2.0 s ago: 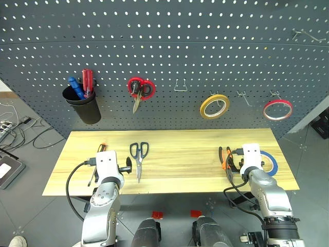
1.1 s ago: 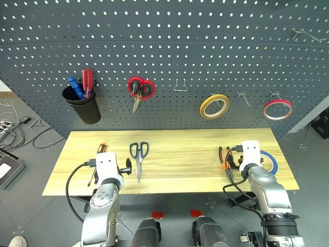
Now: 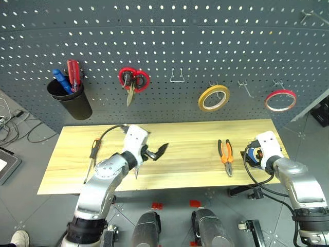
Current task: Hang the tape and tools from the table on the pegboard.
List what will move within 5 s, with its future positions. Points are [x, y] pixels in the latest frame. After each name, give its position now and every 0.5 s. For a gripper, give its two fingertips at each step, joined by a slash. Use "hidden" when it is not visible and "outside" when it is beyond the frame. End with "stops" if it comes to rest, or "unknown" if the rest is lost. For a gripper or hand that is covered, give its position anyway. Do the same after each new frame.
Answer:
blue tape roll: [262, 155] [261, 144] [261, 140] [260, 140] [264, 133] [273, 116] [257, 94] [236, 93] [228, 93] [227, 95] [234, 93]
orange and black pliers: [226, 157] [225, 147] [228, 142] [228, 142] [228, 143] [223, 148] [220, 154] [217, 154] [218, 154] [217, 154] [221, 153]
blue-handled scissors: [136, 153] [129, 145] [128, 140] [129, 139] [129, 140] [129, 148] [129, 157] [128, 159] [129, 159] [129, 159] [130, 156]
orange and black screwdriver: [93, 158] [83, 154] [81, 149] [81, 147] [83, 148] [84, 157] [84, 165] [83, 168] [83, 168] [83, 168] [86, 164]
left gripper: [169, 143]/[143, 132] [200, 149]/[193, 129] [213, 151]/[210, 129] [216, 149]/[214, 126] [214, 148]/[210, 126] [207, 142]/[192, 123] [202, 123]/[185, 107] [198, 116]/[180, 102] [196, 115]/[178, 101] [195, 127]/[177, 113] [182, 165]/[170, 146]
right gripper: [242, 153]/[270, 150] [243, 150]/[270, 146] [243, 143]/[266, 141] [249, 140]/[258, 139] [251, 136]/[258, 135] [254, 126]/[259, 123] [236, 109]/[243, 104] [221, 107]/[226, 101] [214, 111]/[226, 101] [218, 129]/[237, 116] [215, 144]/[241, 137]

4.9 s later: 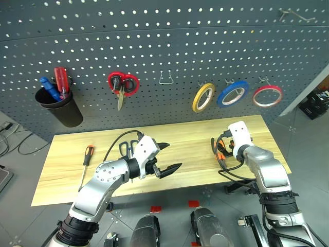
blue tape roll: [233, 94] [236, 89] [241, 84] [245, 83] [245, 84] [248, 88] [249, 97] [249, 101] stops
orange and black pliers: [220, 154] [223, 150] [224, 147] [223, 146] [210, 139] [188, 117] [185, 79] [186, 55] [191, 38] [185, 56] [181, 71]
blue-handled scissors: [130, 157] [129, 152] [130, 147] [130, 145] [130, 145] [132, 146] [137, 150] stops
orange and black screwdriver: [86, 165] [84, 160] [85, 155] [85, 153] [85, 153] [87, 153] hidden hidden hidden hidden hidden
left gripper: [182, 164]/[170, 145] [181, 169]/[169, 150] [180, 168]/[167, 149] [180, 165]/[167, 146] [183, 164]/[168, 146] [169, 151]/[146, 138] [158, 125]/[129, 113] [154, 107]/[124, 96] [154, 98]/[124, 87] [152, 99]/[123, 89] [152, 101]/[123, 91]
right gripper: [215, 143]/[242, 135] [216, 146]/[239, 142] [215, 144]/[233, 141] [215, 139]/[228, 137] [198, 133]/[213, 130] [177, 109]/[192, 106] [176, 68]/[193, 66] [176, 40]/[194, 41] [178, 21]/[197, 24] [173, 42]/[191, 42] [168, 59]/[189, 54]

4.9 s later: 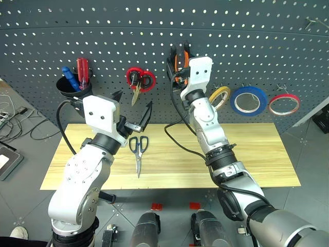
blue tape roll: [248, 101] [249, 101] [250, 102] [250, 102] [251, 99] [256, 90] [259, 84] [260, 81] [259, 81] [258, 82] [254, 87]
orange and black pliers: [180, 71] [183, 72] [177, 76] [171, 81] [168, 79] [166, 69] [163, 62] [161, 59] [161, 59] [161, 60] [162, 66]
blue-handled scissors: [138, 152] [139, 152] [139, 152] [140, 152] [139, 150] [137, 144] [135, 140] [134, 138] [136, 140] [139, 139] [138, 124]
left gripper: [152, 101]/[122, 91] [153, 101]/[124, 91] [153, 108]/[124, 99] [152, 114]/[124, 106] [149, 126]/[122, 120] [146, 140]/[117, 138] [143, 148]/[114, 149] [140, 148]/[120, 149] [136, 150]/[130, 149] [137, 149]/[132, 148] [135, 136]/[132, 135]
right gripper: [168, 58]/[188, 53] [167, 65]/[192, 57] [168, 80]/[191, 69] [170, 94]/[190, 80] [173, 119]/[188, 101] [174, 153]/[178, 129] [173, 171]/[172, 145] [171, 167]/[171, 142] [170, 163]/[172, 138] [172, 153]/[176, 129] [175, 141]/[181, 119]

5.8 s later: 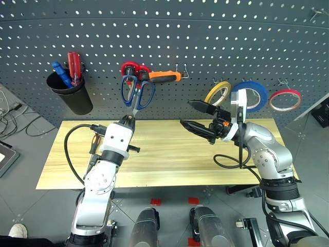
blue tape roll: [249, 96] [249, 96] [248, 97] [248, 96] [252, 90] [257, 81] [257, 77] [256, 76] [260, 81] [254, 89] [255, 93]
orange and black pliers: [163, 77] [163, 77] [163, 78] [163, 77] [163, 70] [159, 58] [156, 55] [154, 55] [162, 57] [162, 67] [167, 70]
blue-handled scissors: [136, 100] [136, 93] [136, 84] [137, 85] [133, 78] [125, 65] [122, 63] [121, 63] [127, 65] [131, 74] [138, 77]
orange and black screwdriver: [93, 153] [93, 154] [93, 154] [93, 153] [90, 149] [85, 144] [86, 142] [90, 145] [107, 145] [85, 82] [49, 46]
left gripper: [134, 116]/[130, 115] [135, 120]/[123, 116] [132, 125]/[109, 120] [106, 141]/[76, 140] [95, 144]/[64, 144] [100, 137]/[71, 136] [102, 132]/[80, 132] [96, 134]/[89, 133] [116, 133]/[109, 131] [95, 69]/[84, 67] [55, 24]/[42, 24]
right gripper: [180, 121]/[188, 102] [180, 122]/[188, 102] [177, 126]/[184, 106] [161, 148]/[166, 122] [144, 152]/[150, 124] [134, 145]/[143, 119] [133, 141]/[143, 117] [133, 138]/[143, 114] [155, 139]/[162, 115] [165, 103]/[178, 85] [164, 95]/[178, 77]

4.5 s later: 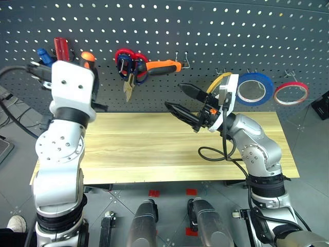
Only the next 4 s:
blue tape roll: [254, 89] [255, 93] [254, 94] [253, 94] [251, 94] [251, 96] [251, 96] [251, 97] [249, 98]
orange and black pliers: [162, 67] [167, 70] [167, 71] [166, 72] [165, 72] [167, 74] [167, 74] [167, 76] [167, 77]
blue-handled scissors: [131, 74] [138, 77] [137, 78] [136, 79] [136, 79] [138, 81] [137, 81] [138, 82] [139, 84]
orange and black screwdriver: [85, 82] [49, 46] hidden [44, 36] hidden [64, 67] hidden [66, 70] [67, 73]
left gripper: [95, 69]/[84, 67] [55, 24]/[42, 24] [48, 17]/[35, 18] [51, 27]/[39, 28] [59, 46]/[44, 48] [65, 44]/[32, 46] [89, 61]/[46, 65] [120, 112]/[83, 114] [131, 138]/[99, 139]
right gripper: [165, 103]/[178, 85] [164, 95]/[178, 77] [160, 87]/[176, 70] [159, 88]/[176, 71] [161, 89]/[178, 72] [162, 89]/[179, 72] [172, 97]/[189, 81] [193, 119]/[210, 107] [206, 134]/[228, 127]

